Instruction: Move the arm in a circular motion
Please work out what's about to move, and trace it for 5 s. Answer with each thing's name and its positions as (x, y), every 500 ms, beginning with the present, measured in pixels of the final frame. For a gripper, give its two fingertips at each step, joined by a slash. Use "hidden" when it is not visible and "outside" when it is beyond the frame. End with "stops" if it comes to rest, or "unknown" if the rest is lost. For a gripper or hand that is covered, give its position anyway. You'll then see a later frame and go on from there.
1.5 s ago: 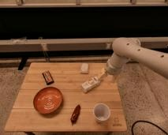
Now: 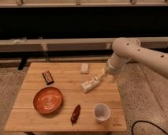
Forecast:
robot's right gripper: (96, 79)/(111, 81) (89, 75)/(104, 76) (80, 74)/(94, 72) (71, 72)/(86, 70) (63, 75)/(78, 71) (56, 77)/(71, 73) (52, 82)/(68, 77) (56, 84)/(72, 79) (55, 86)/(72, 82) (55, 88)/(72, 84) (58, 91)/(75, 87)

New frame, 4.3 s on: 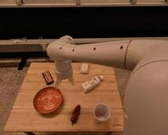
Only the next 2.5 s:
robot's right gripper: (55, 87)/(72, 83) (58, 90)/(75, 86) (59, 93)/(77, 89) (62, 96)/(81, 92) (63, 96)/(81, 92) (66, 94)/(84, 91)

